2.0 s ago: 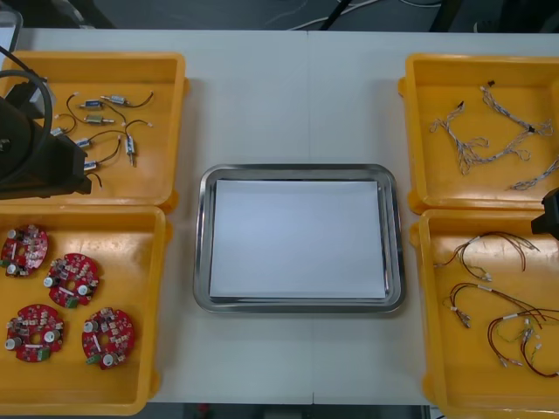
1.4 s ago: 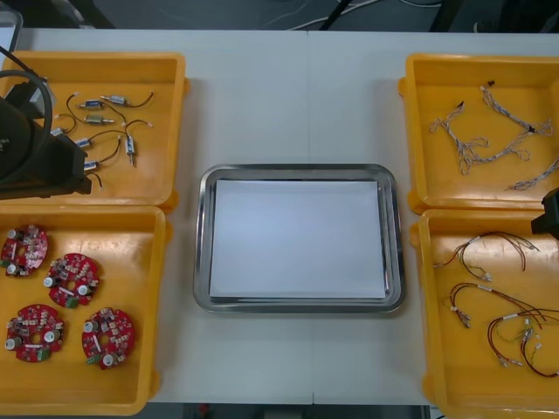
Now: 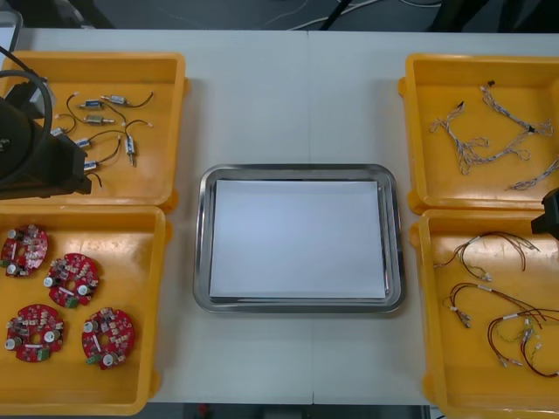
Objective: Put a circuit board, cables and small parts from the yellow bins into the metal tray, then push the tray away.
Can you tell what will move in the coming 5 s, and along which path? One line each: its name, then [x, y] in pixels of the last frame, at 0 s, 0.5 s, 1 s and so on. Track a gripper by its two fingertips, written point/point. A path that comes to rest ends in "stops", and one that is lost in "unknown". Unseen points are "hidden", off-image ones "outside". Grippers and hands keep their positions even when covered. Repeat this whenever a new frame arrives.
left gripper: [86, 155]/[90, 187] [86, 155]/[90, 187] [86, 155]/[90, 187] [86, 155]/[90, 187] [86, 168]/[90, 201] [81, 165]/[85, 199] [52, 176]/[59, 210] [12, 209]/[21, 240] outside outside [2, 243]/[5, 251]
right gripper: [533, 227]/[543, 202] [533, 227]/[543, 202] [533, 227]/[543, 202] [533, 227]/[543, 202] [533, 227]/[543, 202] [529, 236]/[540, 209] [527, 250]/[538, 226] [528, 280]/[541, 257] [533, 289]/[548, 272] [533, 301]/[551, 288] [533, 306]/[553, 299]

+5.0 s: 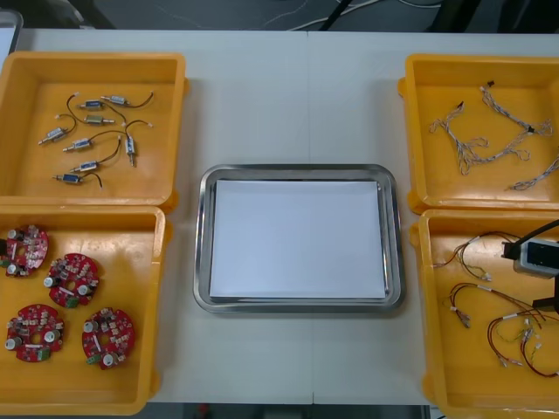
red, black and yellow wire harness: [521, 329] [521, 329] [521, 329] [521, 329] [521, 329] [524, 330] [526, 331] [532, 318] [540, 300] [541, 282] [537, 259]
left gripper: [2, 243]/[5, 251] [9, 238]/[19, 256] [12, 242]/[24, 262] [16, 249]/[27, 264] [27, 261]/[36, 271] [38, 267]/[45, 275] [48, 272]/[53, 279] [53, 276]/[57, 283] [58, 280]/[61, 287] [60, 288]/[63, 295] [68, 295]/[71, 302]
right gripper: [533, 306]/[553, 299] [532, 311]/[551, 305] [518, 326]/[533, 311] [506, 336]/[518, 314] [507, 328]/[516, 315] [511, 327]/[516, 318] [515, 329]/[518, 321] [528, 314]/[531, 307] [545, 296]/[547, 290] outside [556, 252]/[557, 247]

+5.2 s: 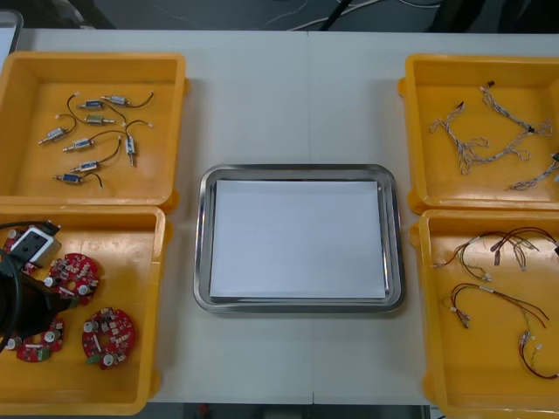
round red circuit board: [72, 279] [72, 279] [72, 279] [72, 279] [72, 279] [74, 279] [74, 274] [69, 259] [66, 245] hidden hidden
red, black and yellow wire harness: [535, 249] [524, 230] [499, 223] [481, 219] [483, 224] [489, 229] stops
left gripper: [73, 297]/[76, 304] [74, 299]/[78, 307] [78, 303]/[83, 311] [79, 302]/[85, 310] [79, 299]/[85, 307] [75, 297]/[80, 306] [73, 292]/[78, 301] [72, 279]/[77, 288] [104, 260]/[110, 268] [175, 248]/[181, 256] [233, 242]/[238, 249]
right gripper: [556, 252]/[557, 247] [538, 226]/[540, 221] [509, 215]/[510, 210] [492, 212]/[493, 206] [493, 217]/[494, 211] [500, 219]/[501, 213] stops

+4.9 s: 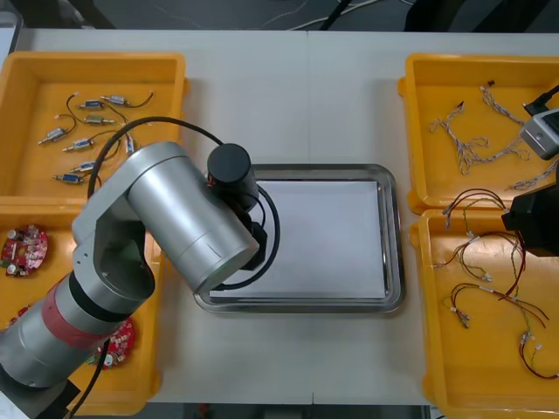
red, black and yellow wire harness: [492, 232] [492, 232] [492, 232] [492, 232] [492, 232] [492, 232] [487, 239] [459, 270] [410, 279] [369, 268] [349, 259]
left gripper: [232, 239]/[238, 246] [237, 254]/[242, 261] [241, 269]/[246, 276] [240, 269]/[247, 277] [238, 266]/[249, 278] [246, 252]/[255, 267] [245, 216]/[246, 236] [156, 167]/[161, 189] [85, 162]/[91, 182] [60, 151]/[66, 170] [51, 132]/[58, 151]
right gripper: [503, 220]/[504, 214] [503, 220]/[504, 214] [503, 220]/[504, 214] [503, 220]/[504, 214] [503, 220]/[504, 214] [503, 220]/[504, 214] [497, 228]/[498, 222] [463, 260]/[464, 253] [409, 267]/[410, 261] [363, 258]/[365, 252] [340, 249]/[342, 243]

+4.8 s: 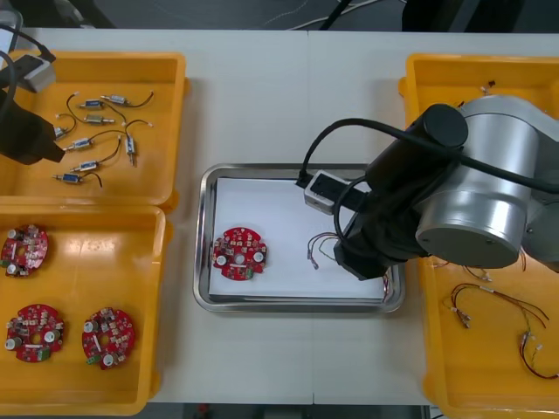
red, black and yellow wire harness: [349, 258] [349, 261] [341, 272] [336, 274] stops
left gripper: [55, 137]/[62, 156] [45, 125]/[52, 142] [33, 134]/[43, 152] [36, 152]/[45, 173] [40, 156]/[50, 176] [49, 157]/[59, 176] [60, 163]/[69, 181] [68, 168]/[77, 185] [69, 169]/[78, 184] stops
right gripper: [341, 248]/[342, 242] [340, 251]/[341, 244] [325, 265]/[327, 259] [321, 268]/[322, 257] [319, 267]/[322, 252] [336, 251]/[340, 231] [365, 224]/[370, 202] [399, 206]/[405, 181] [455, 203]/[467, 176] [499, 184]/[515, 156] [531, 178]/[548, 149]

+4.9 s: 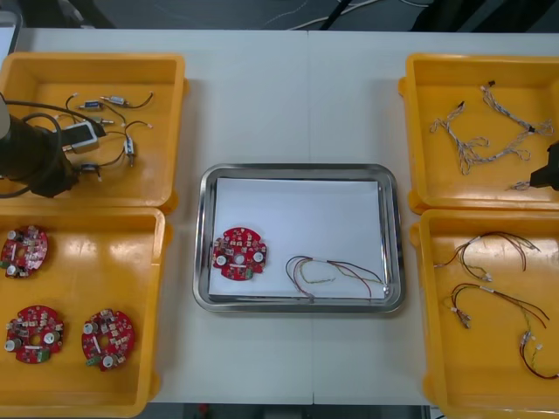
small solenoid with black lead: [73, 175] [73, 172] [73, 168] [75, 157] [77, 132] [87, 104] [125, 94] [187, 139] hidden hidden hidden
left gripper: [69, 173]/[74, 182] [69, 170]/[75, 179] [70, 167]/[76, 176] [72, 158]/[78, 166] [74, 136]/[80, 144] [84, 112]/[90, 119] [128, 105]/[135, 111] [187, 149]/[194, 154] [207, 175]/[214, 180] [216, 191]/[223, 196] [222, 193]/[230, 198]
right gripper: [531, 181]/[548, 151] [529, 169]/[544, 142] [527, 158]/[539, 133] [525, 148]/[535, 125] [520, 141]/[527, 122] [501, 139]/[511, 120] [495, 144]/[506, 127] [487, 150]/[498, 133] [483, 151]/[493, 137] stops

